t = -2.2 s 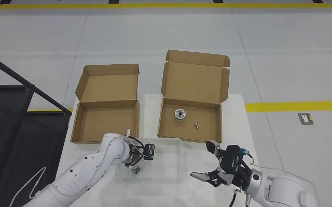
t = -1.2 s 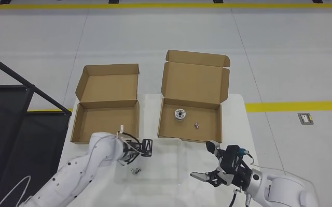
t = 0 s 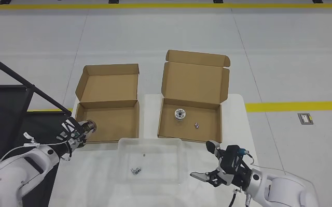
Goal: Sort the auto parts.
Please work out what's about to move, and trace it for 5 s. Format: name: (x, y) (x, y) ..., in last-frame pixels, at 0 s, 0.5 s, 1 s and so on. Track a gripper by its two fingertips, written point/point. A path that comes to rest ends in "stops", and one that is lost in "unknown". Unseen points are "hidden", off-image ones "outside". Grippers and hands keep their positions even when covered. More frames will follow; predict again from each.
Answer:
round metal flange hub: (90, 126) (95, 119) (99, 115) (101, 117) (104, 121) (106, 125) stops
robot's left gripper: (88, 124)/(93, 128) (93, 121)/(96, 125) (100, 109)/(102, 113) (102, 112)/(104, 117) (105, 116)/(105, 121) (106, 121)/(107, 126) (105, 116)/(107, 130) (107, 104)/(111, 126) (117, 118)/(117, 149) (118, 121)/(118, 157) (134, 146)/(131, 184)

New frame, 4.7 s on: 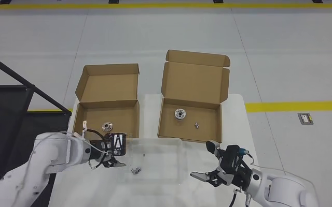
robot's left gripper: (125, 131)/(124, 168) (133, 150)/(132, 187) (131, 154)/(132, 191) (130, 152)/(136, 176) (137, 157)/(142, 173) (139, 161)/(144, 176) (139, 164)/(143, 174) (141, 163)/(141, 164) (119, 143)/(119, 144) (97, 133)/(98, 134) (106, 134)/(106, 135)

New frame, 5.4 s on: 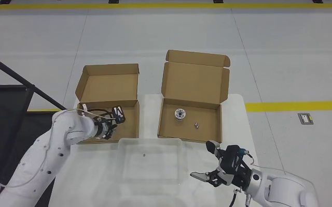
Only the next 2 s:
robot's left gripper: (115, 129)/(115, 130) (122, 124)/(122, 125) (125, 123)/(125, 123) (123, 115)/(128, 125) (122, 108)/(130, 120)

